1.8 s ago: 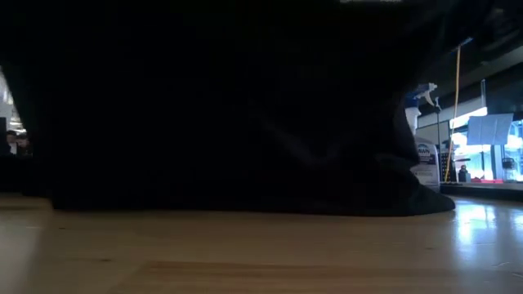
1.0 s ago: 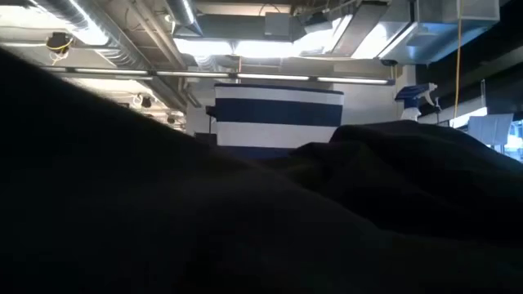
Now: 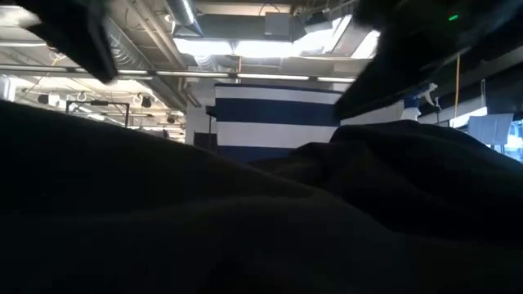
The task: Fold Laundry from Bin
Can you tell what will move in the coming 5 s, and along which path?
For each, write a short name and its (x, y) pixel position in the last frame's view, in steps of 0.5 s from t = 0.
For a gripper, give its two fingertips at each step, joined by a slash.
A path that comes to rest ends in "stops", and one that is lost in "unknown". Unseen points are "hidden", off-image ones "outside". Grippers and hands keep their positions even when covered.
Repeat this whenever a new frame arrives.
black t-shirt: (257, 208) (257, 208) (257, 208) (257, 208) (262, 214) (267, 220) (270, 226) stops
robot's left gripper: (121, 81)/(117, 86) (147, 123)/(148, 121) (149, 165)/(152, 164) (141, 191)/(144, 190) (154, 189)/(154, 189) (179, 157)/(179, 157) (188, 149)/(189, 149) (216, 126)/(217, 126) (191, 102)/(187, 99) (44, 139)/(24, 131) (95, 162)/(80, 156)
robot's right gripper: (331, 113)/(330, 120) (308, 146)/(314, 148) (319, 172)/(327, 175) (326, 196)/(332, 197) (331, 193)/(333, 192) (339, 180)/(340, 180) (340, 175)/(343, 174) (337, 119)/(343, 121) (364, 95)/(368, 101) (347, 99)/(349, 108) (345, 117)/(346, 126)

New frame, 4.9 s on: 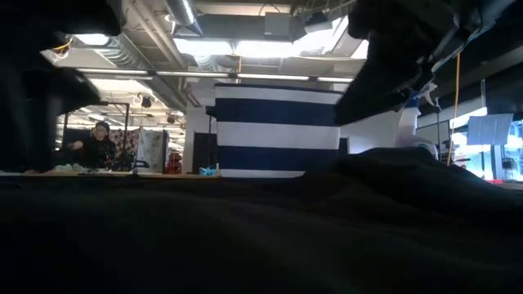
robot's left gripper: (58, 168)/(38, 163) (151, 163)/(144, 160) (177, 159)/(171, 156) (186, 161)/(181, 158) (199, 152)/(194, 148) (205, 147)/(200, 142) outside outside outside outside outside
robot's right gripper: (338, 114)/(339, 125) (409, 124)/(410, 132) (435, 143)/(443, 145) (428, 120)/(430, 139) (442, 120)/(445, 141) (402, 131)/(407, 150) (373, 53)/(372, 78) (359, 51)/(359, 73) (355, 70)/(356, 89) (363, 135)/(366, 145) (354, 139)/(357, 149)

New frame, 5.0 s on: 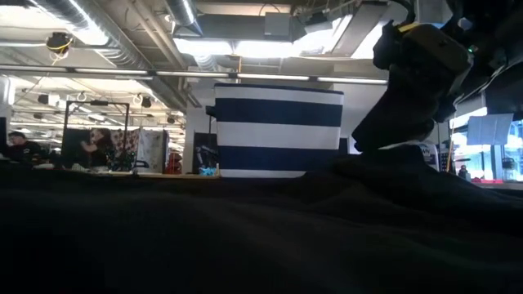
black t-shirt: (265, 229) (266, 230) (264, 232) (261, 234) (257, 229) (252, 220) (253, 224) (253, 225) (253, 225) (251, 222) (248, 219)
robot's left gripper: outside outside outside (109, 185)/(107, 186) (164, 180)/(164, 179) (64, 121)/(46, 108) outside (12, 191)/outside (36, 204)/outside outside outside
robot's right gripper: (354, 139)/(357, 149) (355, 141)/(357, 150) (359, 149)/(361, 156) (383, 207)/(387, 206) (434, 190)/(443, 185) (413, 164)/(422, 164) (391, 148)/(397, 152) (385, 143)/(391, 147) stops

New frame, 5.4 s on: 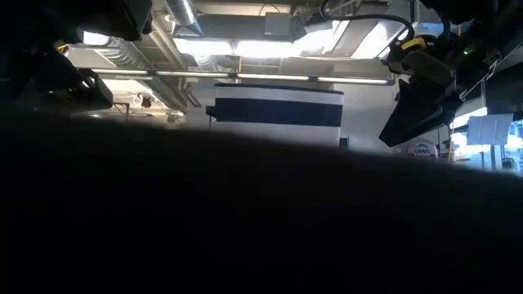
robot's left gripper: outside (5, 165)/outside outside outside outside (3, 173)/outside outside outside outside stops

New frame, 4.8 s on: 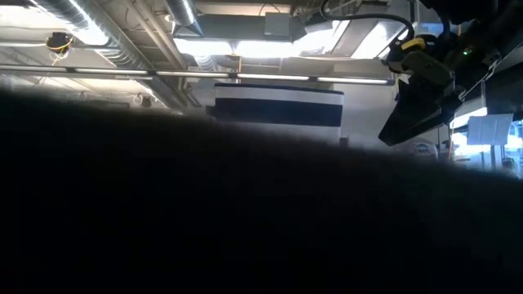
black t-shirt: (241, 211) (241, 211) (252, 223) (262, 230) (266, 227) (266, 227) (266, 227) (266, 227) (266, 227) (272, 225) (282, 222)
robot's left gripper: outside outside (129, 210)/(121, 215) (108, 207)/(104, 210) (114, 153)/(109, 150) (178, 76)/(175, 67) (205, 63)/(202, 54) (207, 59)/(204, 49) (209, 59)/(207, 50) stops
robot's right gripper: (382, 141)/(388, 145) (371, 128)/(375, 135) (363, 118)/(367, 126) (362, 121)/(367, 126) (368, 140)/(374, 141) (429, 155)/(433, 160) (426, 167)/(438, 168) (375, 164)/(383, 170) (403, 182)/(412, 189) (407, 185)/(414, 191) (395, 169)/(395, 169)

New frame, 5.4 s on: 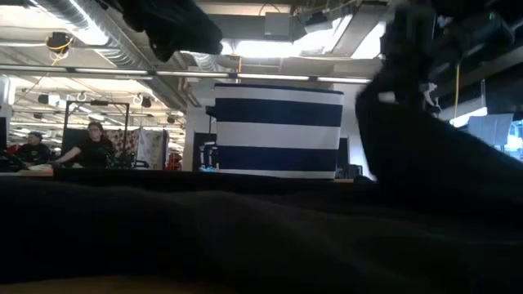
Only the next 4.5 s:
black t-shirt: (290, 219) (293, 215) (296, 212) (296, 210) (297, 206) (297, 204) (298, 201) (294, 203) (294, 203) (297, 196)
robot's left gripper: (224, 48)/(222, 38) (277, 42)/(277, 29) (319, 55)/(327, 38) (316, 63)/(323, 51) (320, 57)/(322, 52) (329, 32)/(326, 25) (324, 27)/(313, 20) (317, 27)/(306, 18) (314, 25)/(313, 25) (299, 1)/(299, 1)
robot's right gripper: (363, 88)/(363, 88) (360, 54)/(360, 54) (328, 55)/(328, 55) (326, 38)/(326, 38) (342, 8)/(342, 8) (318, 6)/(318, 6) (309, 5)/(309, 5) (313, 12)/(313, 12) (317, 11)/(316, 15) (355, 57)/(354, 75)

